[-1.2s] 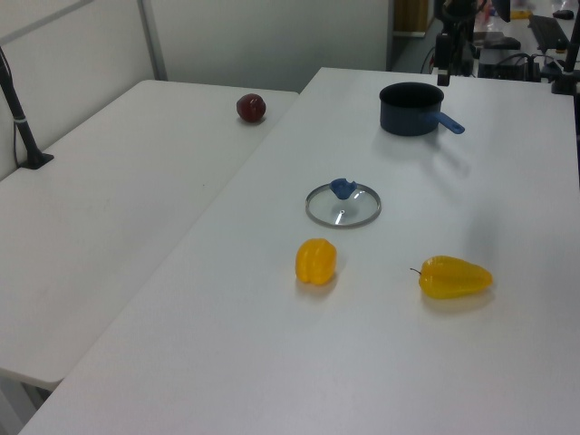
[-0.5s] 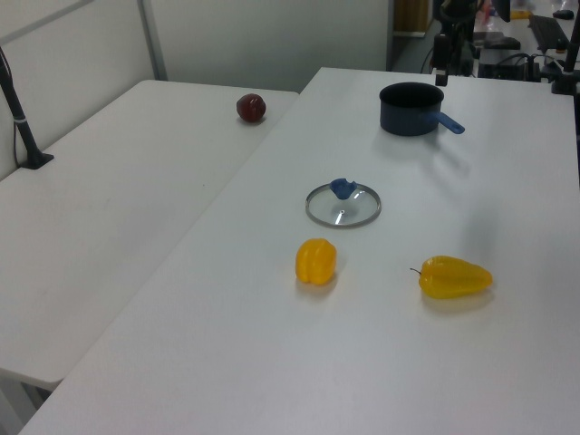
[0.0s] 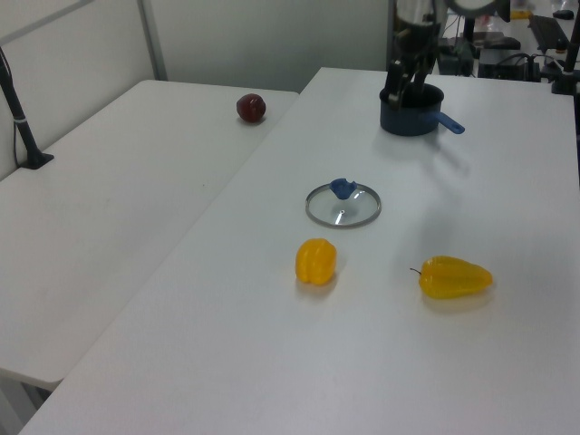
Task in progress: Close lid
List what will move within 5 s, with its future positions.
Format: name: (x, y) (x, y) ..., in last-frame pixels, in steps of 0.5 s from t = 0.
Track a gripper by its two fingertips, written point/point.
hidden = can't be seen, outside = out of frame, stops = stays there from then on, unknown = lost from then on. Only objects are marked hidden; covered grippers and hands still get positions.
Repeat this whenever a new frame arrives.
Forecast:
glass lid with blue knob: (343, 203) (343, 203) (343, 203) (343, 202) (342, 205) (342, 206) (343, 206) (341, 198) (355, 137) (391, 90) (411, 78)
gripper: (417, 91)/(396, 107) (374, 142)/(351, 157) (358, 173)/(336, 189) (355, 176)/(336, 191) (352, 178)/(335, 193) (355, 179)/(334, 197) (353, 184)/(336, 200) (349, 186)/(336, 197) (362, 126)/(346, 135) (400, 77)/(384, 84) (423, 64)/(408, 70)

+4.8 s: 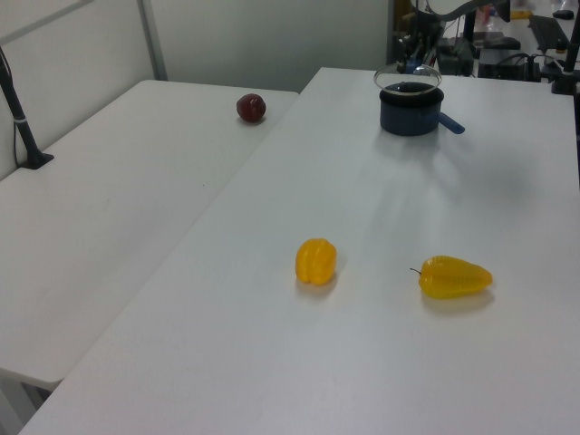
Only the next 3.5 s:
glass lid with blue knob: (408, 78) (418, 79) (412, 88) stops
gripper: (417, 65)/(401, 72) (428, 67)/(413, 73) (423, 77)/(408, 83) (421, 81)/(406, 86) (426, 75)/(403, 84) (429, 45)/(407, 56) (405, 50)/(387, 64) (417, 66)/(404, 84)

